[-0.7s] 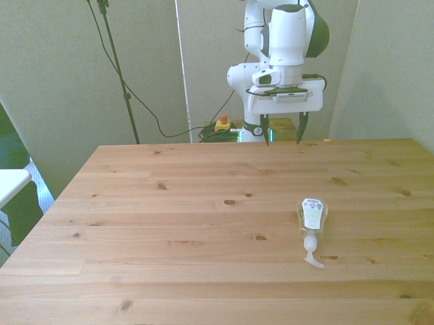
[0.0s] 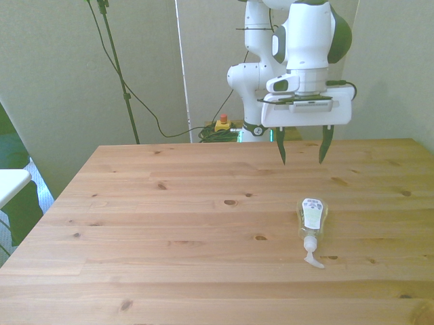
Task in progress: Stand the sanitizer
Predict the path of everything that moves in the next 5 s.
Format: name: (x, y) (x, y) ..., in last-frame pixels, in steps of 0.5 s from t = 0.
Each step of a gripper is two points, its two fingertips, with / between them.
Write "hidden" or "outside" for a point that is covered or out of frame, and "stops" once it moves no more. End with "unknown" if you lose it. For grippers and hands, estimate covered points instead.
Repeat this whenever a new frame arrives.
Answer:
clear sanitizer pump bottle: (312, 226) (312, 226) (312, 226) (312, 226) (312, 226) (311, 225) (307, 223) (309, 224) (310, 225) (301, 225) (293, 228)
robot gripper: (284, 165)/(320, 164) (286, 200)/(326, 203) (288, 235)/(332, 242) (284, 249)/(328, 257) (283, 253)/(323, 260) (285, 256)/(312, 259) (292, 255)/(302, 257) (297, 249)/(306, 250) (299, 229)/(308, 229) (292, 211)/(300, 211) (285, 206)/(293, 208)

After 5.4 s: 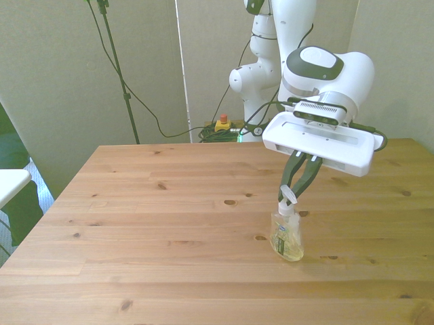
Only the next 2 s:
clear sanitizer pump bottle: (287, 231) (278, 227) stops
robot gripper: (279, 202)/(287, 206) (271, 201)/(291, 210) (267, 204)/(303, 217) (275, 185)/(315, 195) (282, 171)/(322, 178)

